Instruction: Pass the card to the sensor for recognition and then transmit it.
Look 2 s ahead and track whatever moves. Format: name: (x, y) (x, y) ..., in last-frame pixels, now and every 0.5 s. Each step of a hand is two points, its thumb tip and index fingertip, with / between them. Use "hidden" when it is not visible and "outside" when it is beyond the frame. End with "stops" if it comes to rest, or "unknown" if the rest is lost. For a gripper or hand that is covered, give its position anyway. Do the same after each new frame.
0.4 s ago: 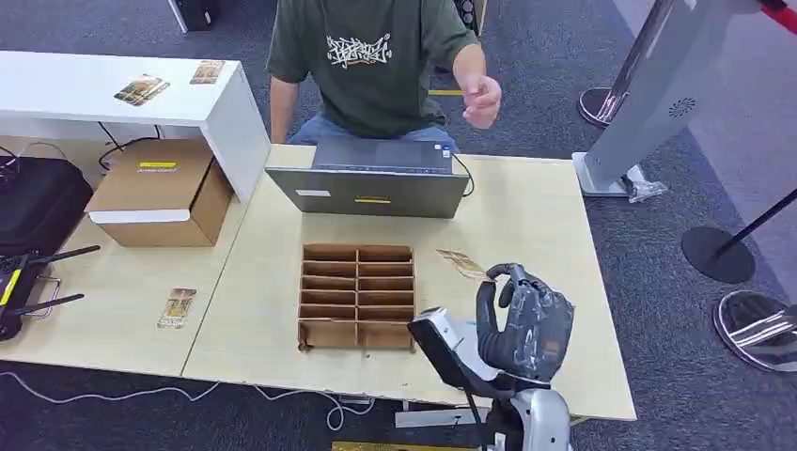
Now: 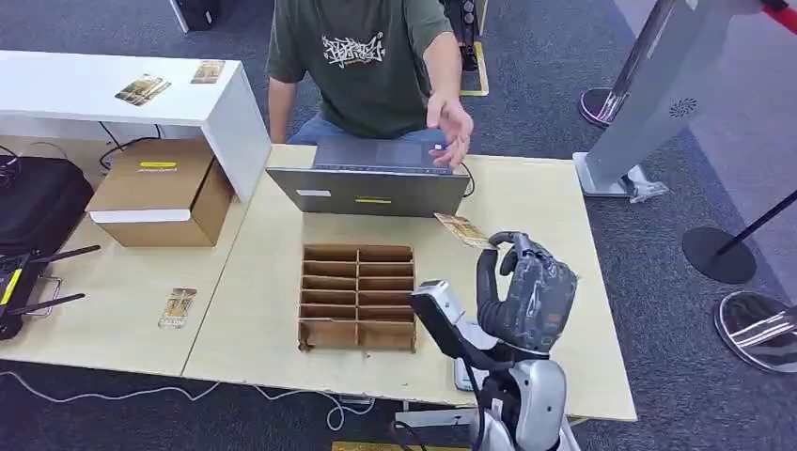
yellow printed card: (464, 230) (433, 181) (379, 147) (352, 137) (350, 131)
black five-fingered robot hand: (488, 252)/(492, 240) (457, 201)/(462, 186) (404, 163)/(406, 146) (377, 149)/(377, 129) (374, 157)/(377, 116)
human hand: (431, 123)/(437, 159) (413, 141)/(432, 163) (377, 135)/(395, 142) (357, 132)/(374, 133) (355, 126)/(370, 128)

